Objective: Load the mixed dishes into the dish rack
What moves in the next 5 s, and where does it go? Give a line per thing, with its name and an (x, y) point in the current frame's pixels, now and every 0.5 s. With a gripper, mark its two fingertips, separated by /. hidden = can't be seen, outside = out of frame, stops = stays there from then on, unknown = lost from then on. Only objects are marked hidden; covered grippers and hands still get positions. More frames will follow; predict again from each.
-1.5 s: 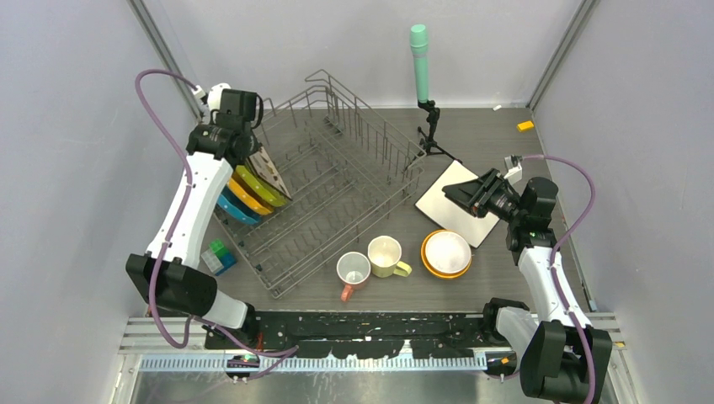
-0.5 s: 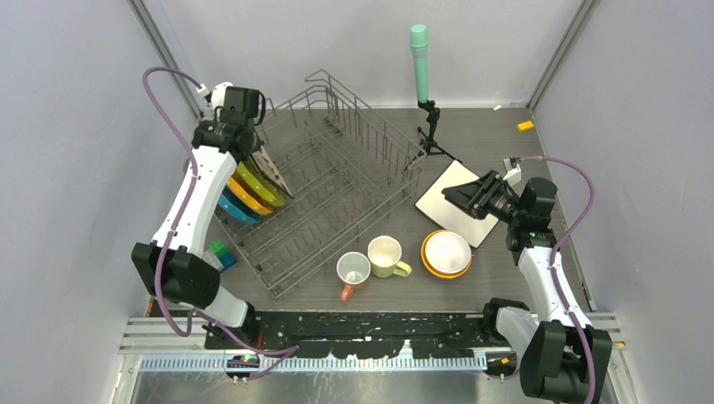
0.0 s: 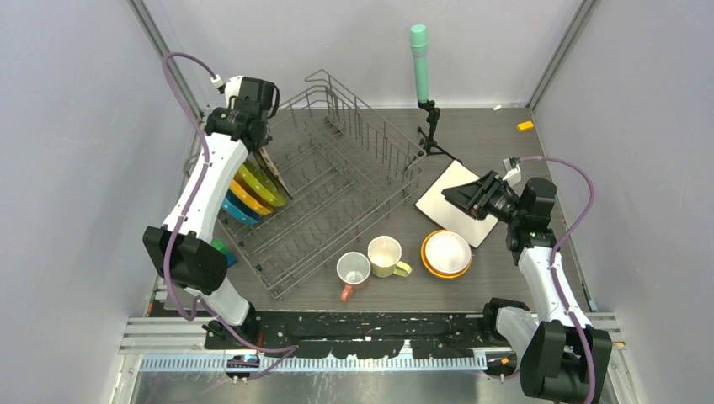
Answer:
patterned square plate: (262, 163) (262, 163) (262, 164) (262, 164) (263, 163) (276, 150) (264, 147) (264, 161) (269, 168) stops
robot's left gripper: (248, 144)/(253, 142) (249, 143)/(254, 141) (248, 144)/(252, 142) (247, 144)/(252, 142) (245, 141)/(250, 139) (256, 136)/(261, 134) (245, 129)/(249, 127) (246, 145)/(250, 143) (256, 157)/(260, 155) (256, 156)/(260, 154) (243, 157)/(259, 150)

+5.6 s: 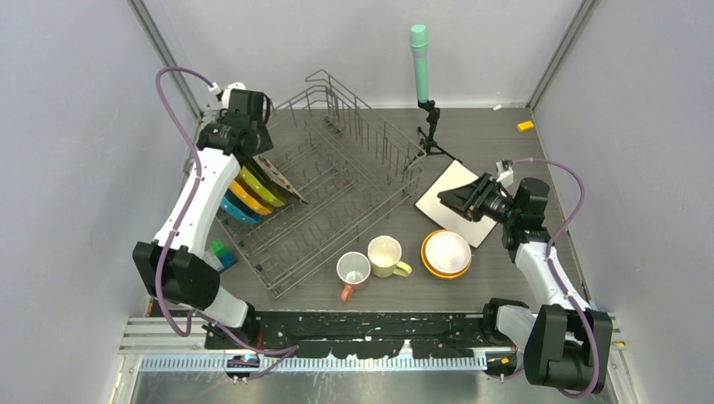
robot's left gripper: (245, 150)/(262, 144) (256, 145)/(260, 144) (255, 148)/(264, 146) (252, 156)/(268, 154) (242, 150)/(264, 147) (262, 141)/(294, 135) (295, 137)/(318, 130) (302, 137)/(323, 130) stops
robot's right gripper: (439, 194)/(441, 199) (440, 197)/(442, 202) (443, 195)/(447, 200) (452, 194)/(456, 200) (477, 201)/(482, 209) (504, 213)/(516, 230) (497, 220)/(506, 241) (490, 224)/(495, 243) (488, 221)/(490, 236) (483, 219)/(483, 230) (482, 222)/(482, 224)

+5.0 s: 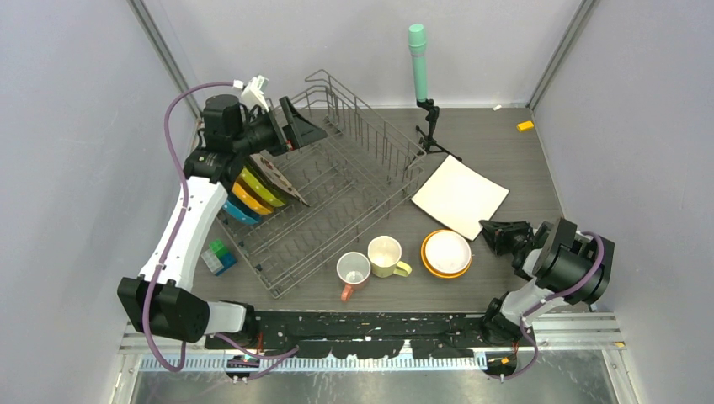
white square plate: (460, 198) (464, 198) (470, 203) (469, 200) (469, 200) (468, 199) (466, 195) (469, 193) (474, 191) (475, 189) (478, 174)
robot's right gripper: (482, 221)/(481, 225) (485, 221)/(486, 222) (491, 231)/(491, 231) (488, 226)/(488, 230) (487, 227)/(487, 237) (483, 230)/(483, 242) (469, 222)/(470, 233) (474, 223)/(474, 223) (482, 222)/(483, 223) (486, 215)/(486, 216) (487, 204)/(487, 205)

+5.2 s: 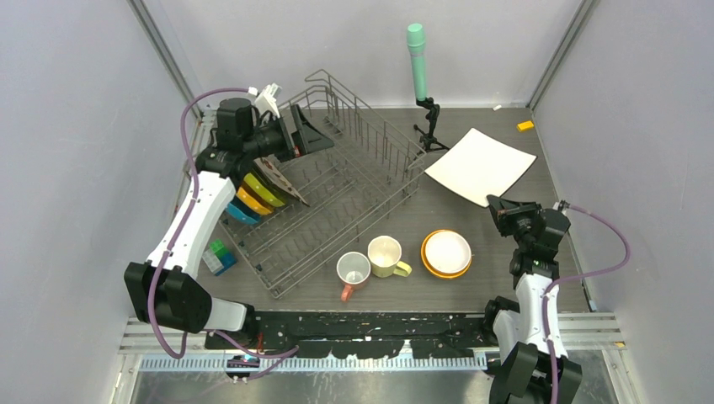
white square plate: (480, 167) (487, 137) (483, 125) (466, 125) (443, 142) (429, 149) (418, 154) (416, 156) stops
robot's left gripper: (313, 150)/(333, 142) (317, 151)/(336, 144) (319, 152)/(339, 144) (365, 154)/(382, 148) (375, 153)/(392, 146) (389, 152)/(404, 145) (395, 152)/(406, 146) (396, 151)/(403, 148) (395, 152)/(399, 150) stops
robot's right gripper: (490, 197)/(490, 198) (501, 171)/(501, 171) (500, 163)/(500, 163) (489, 161)/(488, 162) (472, 178)/(472, 178) (462, 183)/(462, 183) (455, 185)/(455, 186) (451, 188)/(451, 189) stops

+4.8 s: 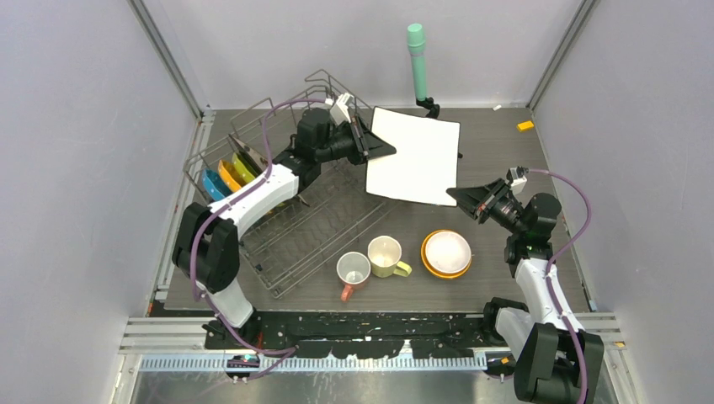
white square plate: (413, 156) (408, 162) (396, 157) (352, 147) (317, 142) (287, 140) (276, 153) (278, 157) (280, 164) stops
robot's left gripper: (393, 151)/(394, 150) (387, 154)/(389, 153) (375, 150)/(378, 149) (339, 133)/(342, 132) (281, 149)/(284, 147) (255, 132)/(258, 130) (259, 142)/(262, 139) (265, 145)/(268, 143) (269, 153)/(276, 149) (260, 154)/(284, 142) (254, 135)/(287, 122)

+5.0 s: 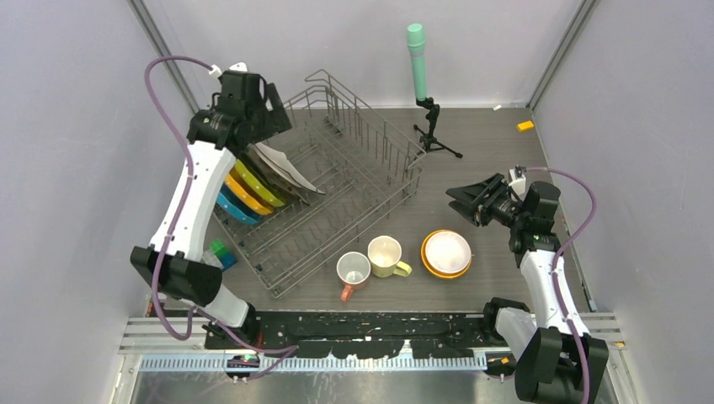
robot's left gripper: (254, 136)/(285, 124) (270, 149)/(302, 144) (275, 198)/(302, 200) (288, 230)/(310, 233) (288, 252)/(308, 252) (311, 261)/(335, 269) (323, 264)/(349, 267) (336, 272)/(357, 272) (338, 272)/(352, 272) (338, 274)/(341, 274) (337, 274)/(339, 274)
robot's right gripper: (449, 191)/(451, 202) (445, 198)/(448, 209) (413, 222)/(421, 232) (397, 252)/(412, 258) (389, 255)/(408, 258) (390, 240)/(409, 242) (392, 249)/(408, 250) (399, 258)/(412, 260) (398, 259)/(410, 261) stops

